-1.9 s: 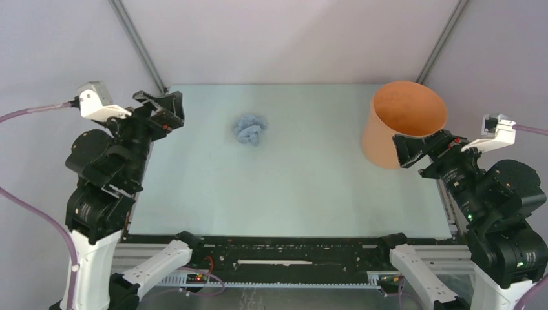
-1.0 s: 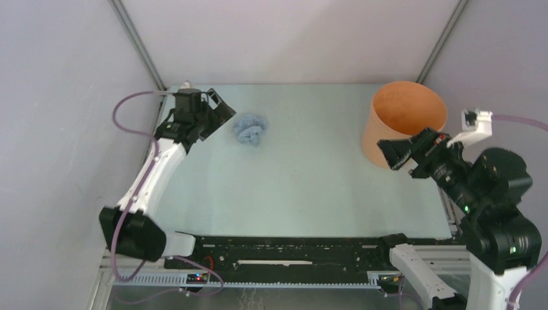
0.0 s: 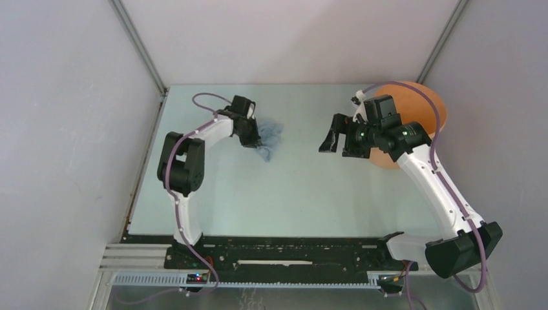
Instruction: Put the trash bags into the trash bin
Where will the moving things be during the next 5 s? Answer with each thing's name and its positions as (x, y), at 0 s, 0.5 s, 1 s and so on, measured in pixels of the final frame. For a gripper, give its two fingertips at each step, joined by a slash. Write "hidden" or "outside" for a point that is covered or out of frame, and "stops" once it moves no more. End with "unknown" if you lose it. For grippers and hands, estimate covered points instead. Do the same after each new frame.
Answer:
blue plastic trash bag: (267, 138) (297, 173) (298, 184) (298, 184) (296, 187) (304, 184) (312, 181) (314, 180) (314, 176) (302, 158) (289, 140)
robot's left gripper: (262, 147)/(262, 147) (287, 187)/(287, 187) (292, 193)/(292, 193) (291, 191)/(291, 191) (288, 193)/(288, 193) (273, 184)/(288, 184) (273, 182)/(291, 183) (288, 196)/(301, 195) (295, 185)/(295, 185) (242, 99)/(242, 99) (257, 172)/(257, 172)
robot's right gripper: (321, 150)/(342, 154) (317, 185)/(336, 186) (317, 182)/(333, 182) (310, 176)/(321, 175) (308, 180)/(316, 178) (317, 177)/(317, 177) (332, 175)/(332, 175) (333, 172)/(333, 172) (332, 170)/(332, 170) (333, 110)/(333, 110) (315, 159)/(315, 159)

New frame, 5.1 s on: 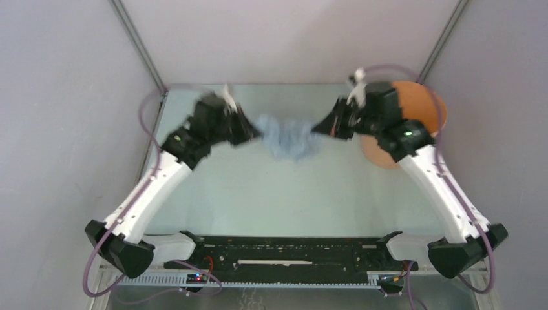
blue plastic trash bag: (287, 138) (281, 102) (289, 116) (292, 147) (322, 181) (312, 169) (311, 164) (313, 164) (313, 162) (313, 164) (307, 167)
robot's left gripper: (263, 134)/(263, 134) (254, 130)/(254, 130) (254, 89)/(254, 89) (262, 179)/(262, 179) (248, 162)/(265, 156) (262, 185)/(280, 183) (264, 198)/(277, 195) (268, 203)/(281, 199) (280, 193)/(287, 191) (272, 192)/(284, 187) (279, 191)/(283, 189)
robot's right gripper: (313, 131)/(313, 131) (321, 139)/(321, 139) (329, 113)/(329, 113) (319, 176)/(319, 176) (325, 142)/(325, 142) (328, 139)/(328, 139) (323, 132)/(323, 132) stops

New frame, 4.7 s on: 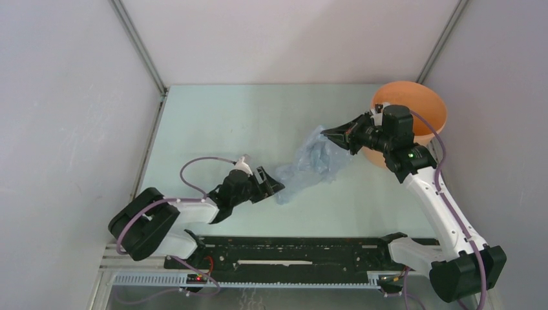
blue plastic trash bag: (313, 164) (304, 170) (295, 175) (289, 181) (284, 183) (294, 88) (290, 152) (279, 159) (282, 106) (303, 39) (280, 146)
robot's left gripper: (271, 191)/(283, 185) (276, 188)/(276, 188) (260, 186)/(260, 186) (253, 198)/(253, 198) (250, 198)/(250, 198) (253, 86)/(253, 86) (249, 196)/(249, 196) (245, 40)/(245, 40) (248, 183)/(248, 183) (213, 45)/(213, 45) (247, 155)/(247, 155)
robot's right gripper: (323, 132)/(323, 132) (322, 139)/(322, 139) (322, 174)/(339, 176) (331, 167)/(349, 164) (313, 159)/(321, 156) (314, 74)/(314, 74) (318, 162)/(318, 162) (343, 61)/(343, 61) (316, 173)/(316, 173) (369, 60)/(369, 60) (312, 160)/(312, 160)

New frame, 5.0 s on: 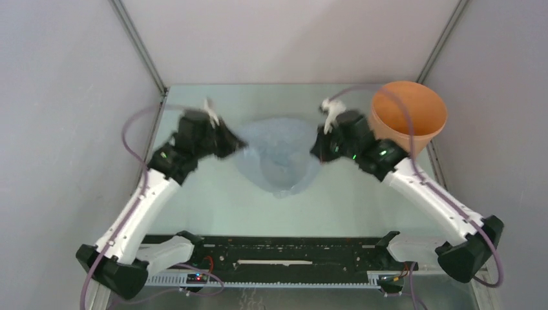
blue plastic trash bag: (278, 154) (277, 113) (275, 72) (276, 71) (281, 137) (283, 56) (283, 150) (280, 151) (277, 160) (272, 163) (261, 161)
robot's left gripper: (247, 144)/(247, 144) (202, 66)/(202, 66) (241, 150)/(241, 150) (215, 48)/(215, 48) (243, 173)/(243, 173) (221, 25)/(221, 25) (241, 170)/(241, 170) (240, 124)/(240, 124) (238, 153)/(238, 153) (232, 151)/(232, 151) (224, 143)/(224, 143)
robot's right gripper: (312, 151)/(312, 151) (360, 65)/(360, 65) (317, 154)/(317, 154) (346, 69)/(346, 69) (325, 166)/(325, 166) (362, 52)/(362, 52) (323, 178)/(323, 178) (331, 134)/(331, 134) (329, 164)/(329, 164) (323, 169)/(332, 171) (322, 164)/(340, 168)

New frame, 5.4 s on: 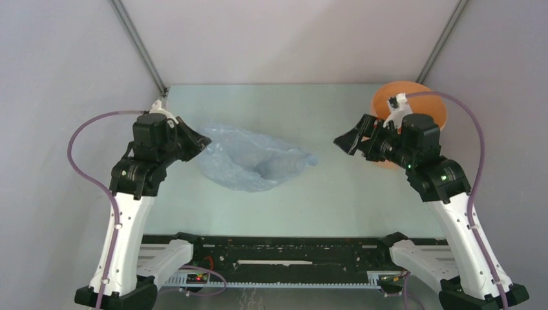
blue plastic trash bag: (251, 158) (248, 166) (246, 168) (229, 168) (216, 164) (212, 149) (216, 144) (221, 140) (252, 126) (346, 90) (331, 116)
orange trash bin: (402, 123) (402, 123) (402, 124) (386, 128) (338, 145) stops
robot's left gripper: (209, 139)/(209, 139) (209, 144)/(209, 144) (210, 143)/(210, 143) (206, 135)/(206, 135) (202, 125)/(202, 125) (185, 115)/(185, 115) (183, 107)/(183, 107) (182, 109)/(182, 109) (221, 96)/(221, 96) (286, 67)/(286, 67) (299, 84)/(299, 84)
robot's right gripper: (337, 140)/(357, 144) (366, 109)/(392, 113) (364, 115)/(375, 115) (352, 126)/(352, 126) (306, 148)/(306, 148) (288, 134)/(306, 130) (273, 124)/(293, 125) (261, 122)/(275, 126) (304, 86)/(304, 86) (397, 91)/(397, 91) (383, 114)/(383, 114)

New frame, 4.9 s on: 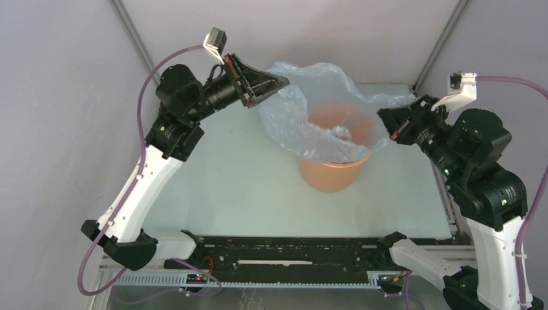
blue plastic trash bag: (327, 115) (345, 121) (350, 118) (351, 117) (347, 116) (348, 117) (348, 118) (346, 129) (336, 134) (333, 131) (330, 131)
robot's left gripper: (290, 81)/(290, 81) (348, 93)/(348, 93) (325, 96)/(325, 96) (328, 96)/(328, 96) (321, 97)/(321, 97) (335, 93)/(335, 93) (335, 87)/(335, 87) (336, 92)/(336, 92) (334, 100)/(334, 100) (321, 103)/(321, 103) (319, 108)/(319, 108)
robot's right gripper: (381, 110)/(381, 110) (395, 137)/(395, 137) (401, 127)/(430, 135) (377, 75)/(392, 77) (327, 124)/(328, 124) (340, 129)/(343, 129) (341, 126)/(347, 127) (317, 139)/(323, 140) (335, 150)/(340, 151) (323, 137)/(338, 139) (334, 110)/(354, 113)

